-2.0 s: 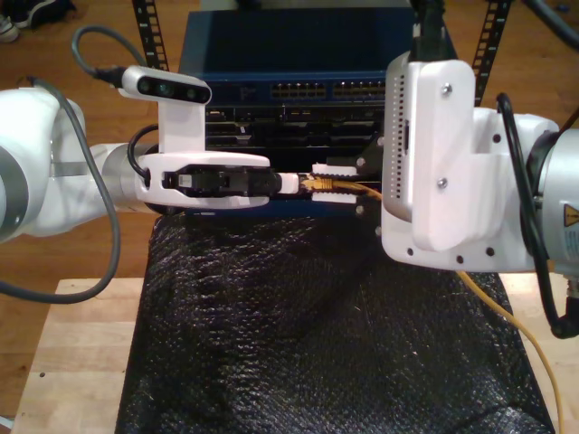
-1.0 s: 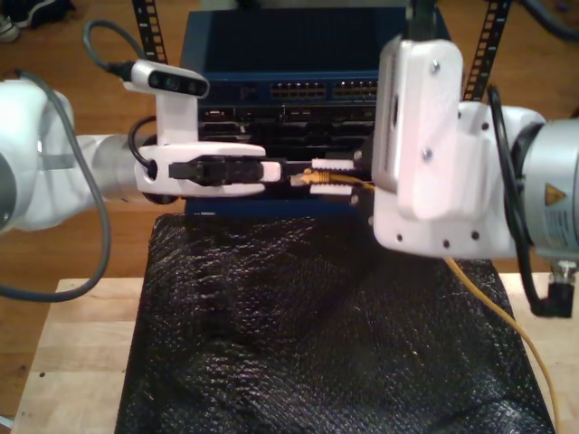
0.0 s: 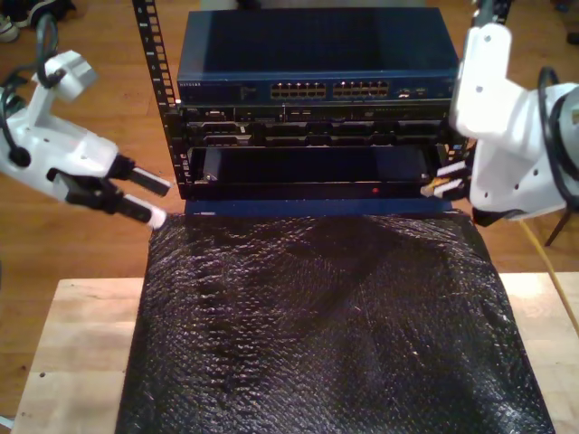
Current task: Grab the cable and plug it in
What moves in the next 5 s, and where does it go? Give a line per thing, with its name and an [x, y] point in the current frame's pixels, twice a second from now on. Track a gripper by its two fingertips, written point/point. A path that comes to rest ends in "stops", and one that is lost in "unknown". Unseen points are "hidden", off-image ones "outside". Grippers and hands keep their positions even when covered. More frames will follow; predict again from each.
yellow ethernet cable: [522, 225] [521, 233] [521, 238] [521, 241] [520, 246] [516, 253] [513, 247] [509, 254] [502, 269] [503, 280] [509, 282]
robot's left gripper: [163, 195]/[158, 220] [71, 266]/[48, 312] outside outside outside outside outside outside stops
robot's right gripper: [453, 194]/[455, 185] [469, 221]/[469, 213] [468, 228]/[469, 220] [467, 232]/[468, 224] [468, 239]/[468, 231] [462, 234]/[463, 226] [454, 220]/[455, 212] [432, 168]/[433, 160] [412, 154]/[414, 146] [395, 149]/[396, 141] [403, 172]/[403, 164]

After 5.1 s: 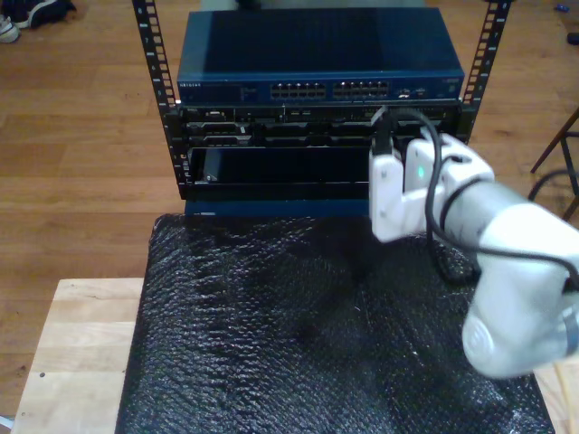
yellow ethernet cable: [510, 282] [502, 273] [494, 264] [489, 259] [488, 256] [489, 257] [487, 257] [483, 251] [480, 247] stops
robot's right gripper: [401, 158]/[401, 151] [379, 141]/[378, 133] [389, 125]/[389, 118] [376, 97]/[376, 90] [392, 101]/[394, 95] [411, 111]/[413, 106] [405, 115]/[405, 110] [400, 108]/[401, 103] [398, 104]/[399, 99] [401, 106]/[401, 101] [395, 108]/[396, 103]

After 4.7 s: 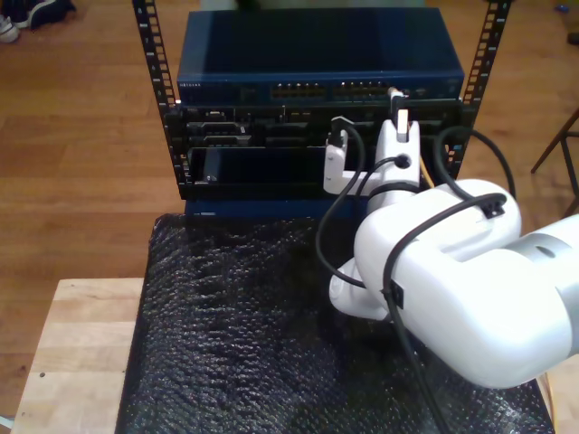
yellow ethernet cable: [478, 248] [478, 248] [475, 244] [473, 241] [472, 239] stops
robot's right gripper: [397, 106]/[398, 101] [395, 109]/[396, 105] [393, 106]/[394, 101] [389, 103]/[390, 98] [387, 101]/[388, 96] [388, 103]/[389, 98] [388, 102]/[389, 97] [389, 100]/[390, 95] [388, 100]/[389, 95] [385, 98]/[386, 93] [383, 99]/[384, 94]

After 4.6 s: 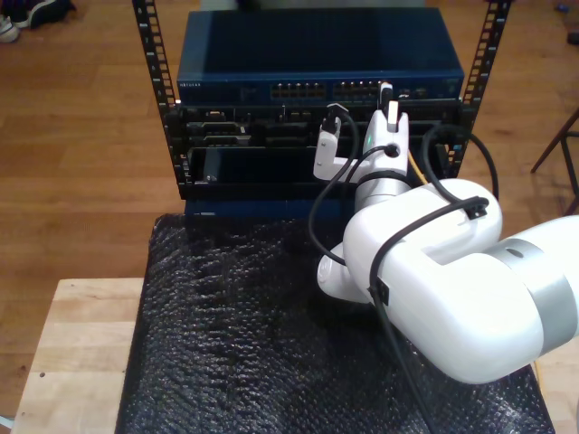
robot's right gripper: [385, 98]/[386, 93] [383, 99]/[384, 94] [384, 97]/[385, 92] [385, 89]/[386, 84] [381, 94]/[384, 81] [383, 112]/[388, 83] [394, 143]/[400, 102] [446, 168]/[445, 118] outside outside outside

